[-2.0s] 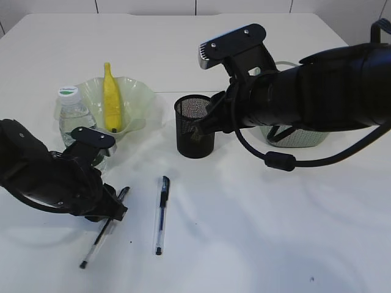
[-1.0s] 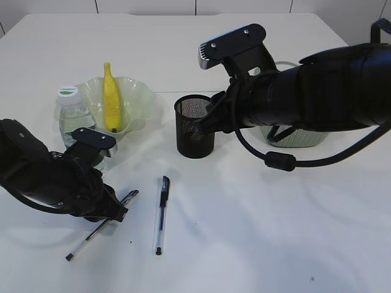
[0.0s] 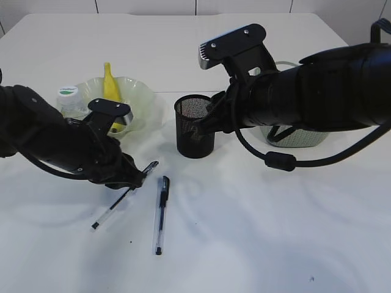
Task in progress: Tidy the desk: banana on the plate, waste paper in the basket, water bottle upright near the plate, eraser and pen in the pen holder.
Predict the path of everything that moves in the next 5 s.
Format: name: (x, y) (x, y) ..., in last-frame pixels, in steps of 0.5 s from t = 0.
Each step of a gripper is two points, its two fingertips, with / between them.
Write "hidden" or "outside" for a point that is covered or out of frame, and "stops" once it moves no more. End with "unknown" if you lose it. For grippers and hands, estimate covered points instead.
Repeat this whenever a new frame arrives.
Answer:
clear pen with black cap: (125, 195) (148, 152) (167, 96) (170, 67) (180, 46) (199, 52) (210, 63) (214, 76) (214, 83) (213, 87) (211, 92)
robot's left gripper: (139, 178)/(141, 179) (160, 136)/(162, 137) (174, 81)/(177, 82) (175, 49)/(177, 49) (182, 28)/(185, 29) (204, 36)/(206, 36) (215, 45)/(217, 46) (218, 61)/(220, 62) (218, 68)/(220, 69) (217, 73)/(219, 74) (217, 73)/(219, 74)

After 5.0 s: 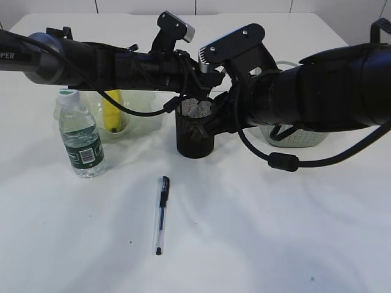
clear pen with black cap: (213, 88) (203, 116) stops
robot's left gripper: (217, 73)/(219, 74) (216, 72)/(220, 75) (216, 72)/(220, 75) (189, 24)/(200, 28) (179, 26)/(191, 29) (176, 62)/(186, 66) (163, 84)/(174, 87) (146, 116)/(157, 119) (153, 135)/(167, 137) (146, 154)/(162, 156) (147, 171)/(163, 174)

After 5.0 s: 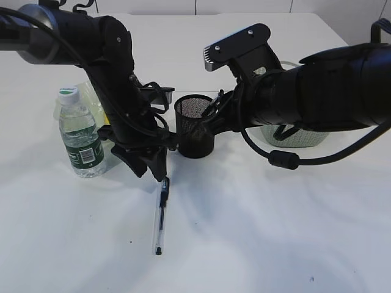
robot's left gripper: (147, 171)/(163, 174) (153, 169)/(170, 171) (154, 175)/(170, 178) (156, 182)/(173, 184) (156, 182)/(173, 184) (157, 180)/(174, 183) (158, 179)/(174, 182) (159, 181)/(175, 183) (160, 181)/(176, 183) (159, 185)/(175, 187) (160, 186)/(176, 188)

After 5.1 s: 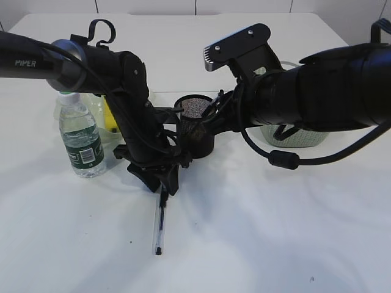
clear pen with black cap: (162, 215) (162, 215) (156, 214) (148, 214) (129, 209) (131, 205) (133, 201) (139, 176) (143, 128) (151, 101) (177, 71)
robot's left gripper: (160, 186)/(176, 188) (158, 186)/(173, 188) (148, 185)/(160, 189) (149, 185)/(159, 189) (149, 188)/(154, 190) (149, 189)/(153, 191) (154, 181)/(157, 183) (161, 157)/(164, 158) (160, 112)/(163, 113) (165, 79)/(168, 80) (186, 43)/(189, 44)

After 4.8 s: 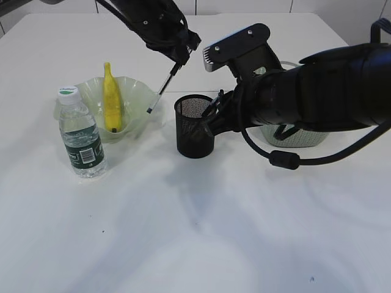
clear pen with black cap: (169, 79) (187, 58) (198, 53) (198, 64) (198, 71) (199, 75) (201, 76) (200, 83) (197, 96) (195, 109) (194, 113)
robot's left gripper: (179, 57)/(182, 58) (194, 28)/(197, 29) (202, 20)/(205, 20) (204, 36)/(207, 36) (204, 41)/(207, 41) (206, 46)/(209, 47) (208, 47)/(211, 47) stops
robot's right gripper: (217, 114)/(230, 106) (217, 114)/(230, 106) (220, 113)/(233, 105) (220, 113)/(233, 105) (221, 112)/(234, 104) (221, 112)/(234, 103) (222, 112)/(235, 103) (221, 109)/(234, 100) (223, 102)/(236, 94) stops

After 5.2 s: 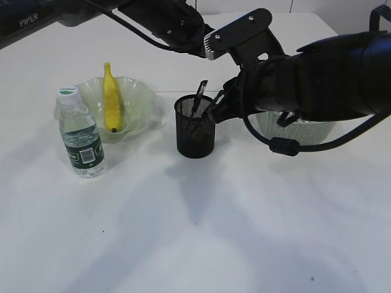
robot's left gripper: (207, 49)/(213, 50) (181, 18)/(188, 19) outside outside outside stops
robot's right gripper: (223, 100)/(236, 91) (226, 93)/(240, 84) (221, 67)/(236, 59) outside outside outside stops

